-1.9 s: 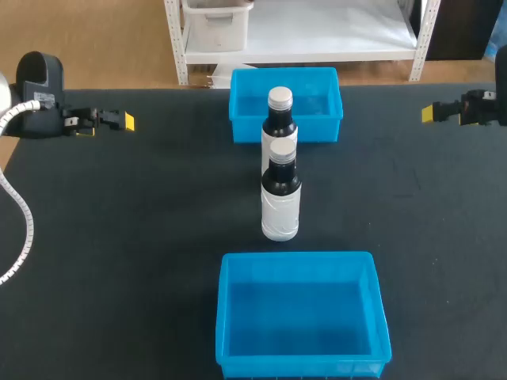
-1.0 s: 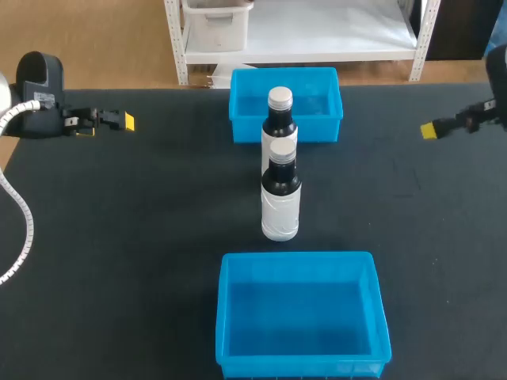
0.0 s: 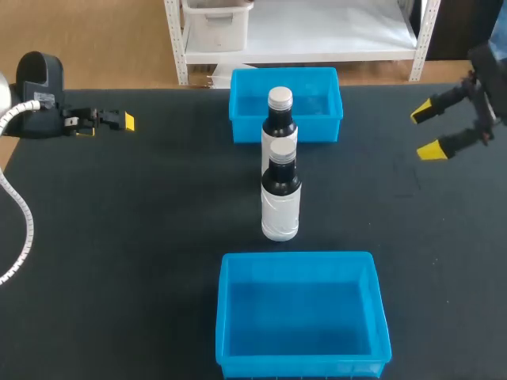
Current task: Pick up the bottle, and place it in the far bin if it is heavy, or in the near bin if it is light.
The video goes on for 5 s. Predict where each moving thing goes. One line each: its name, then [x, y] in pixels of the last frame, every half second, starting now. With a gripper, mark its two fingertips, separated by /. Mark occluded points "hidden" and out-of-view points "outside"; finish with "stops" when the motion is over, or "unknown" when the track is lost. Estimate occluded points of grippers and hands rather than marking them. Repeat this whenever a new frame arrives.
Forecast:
dark bottle with white label and cap: [281, 192] [281, 192] [281, 192] [281, 192] [281, 192] [281, 192] [281, 192] [281, 192] [284, 189] [293, 177] [317, 158]
robot's right gripper: [420, 151]/[416, 119] [392, 163]/[388, 129] [346, 182]/[348, 144] [319, 187]/[317, 149] [296, 192]/[296, 154] [281, 191]/[282, 155] [273, 186]/[274, 157] [271, 179]/[272, 162] [272, 179]/[273, 161] [281, 162]/[282, 146] [303, 141]/[304, 123]

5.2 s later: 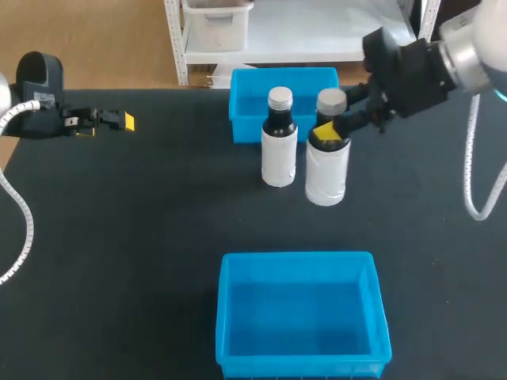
dark bottle with white label and cap: [328, 150] [367, 141] [399, 137] [416, 122] [412, 88] [381, 65] [350, 51] [319, 51] [295, 57] [274, 64] [260, 71]
robot's right gripper: [316, 133]/[318, 117] [356, 125]/[357, 108] [391, 121]/[393, 104] [411, 108]/[414, 92] [408, 66]/[411, 51] [375, 41]/[378, 26] [345, 31]/[347, 17] [312, 31]/[314, 20] [285, 37]/[288, 26] [264, 47]/[268, 35] [249, 54]/[253, 42]

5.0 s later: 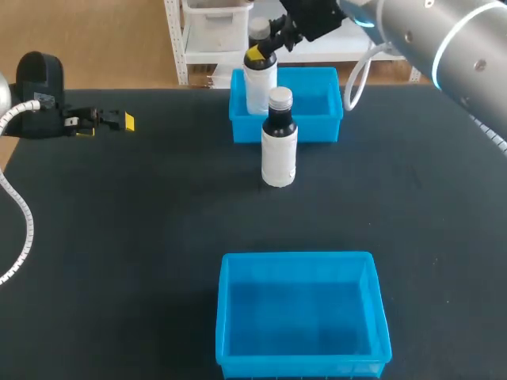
robot's right gripper: [249, 54]/[253, 42] [249, 59]/[254, 46] [250, 60]/[256, 48] [251, 61]/[258, 49] [251, 65]/[261, 49] [273, 67]/[287, 46] [323, 68]/[330, 50] [358, 82]/[357, 62] [342, 117]/[335, 92] [316, 127]/[318, 96] [298, 132]/[300, 99]

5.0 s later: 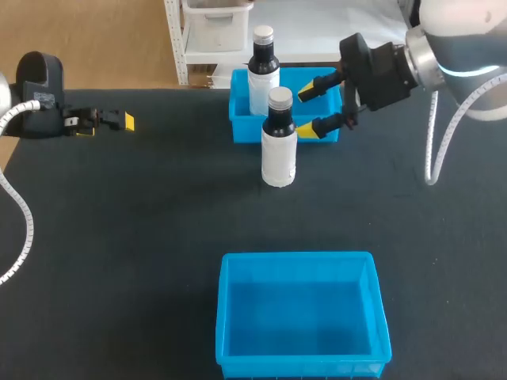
dark bottle with white label and cap: [280, 139] [280, 139] [280, 139] [280, 140] [280, 140] [281, 138] [290, 124] [306, 112] [352, 107] [393, 110] [412, 112]
robot's right gripper: [298, 132]/[300, 99] [286, 131]/[287, 100] [277, 135]/[276, 104] [272, 135]/[272, 105] [271, 130]/[271, 109] [272, 125]/[272, 111] [274, 115]/[274, 101] [294, 92]/[294, 78] [345, 89]/[346, 74] [391, 90]/[394, 75] [408, 92]/[411, 78]

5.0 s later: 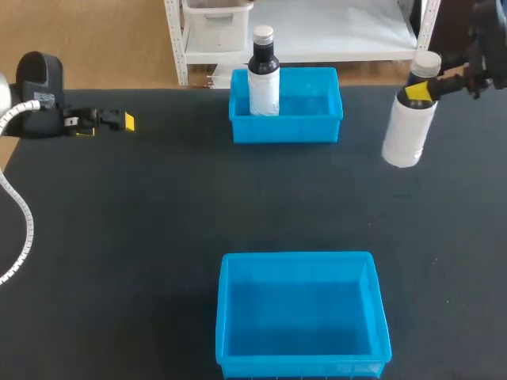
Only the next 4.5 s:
dark bottle with white label and cap: [412, 112] [417, 107] [405, 129] [365, 169] [315, 201] [278, 229] [267, 252] [268, 263] [267, 269] [269, 272]
robot's right gripper: [408, 92]/[411, 78] [414, 87]/[416, 72] [404, 104]/[404, 86] [357, 158]/[355, 136] [305, 188]/[299, 165] [267, 219]/[258, 196] [258, 242]/[249, 220] [260, 254]/[251, 233] [260, 259]/[250, 238] [261, 263]/[251, 242]

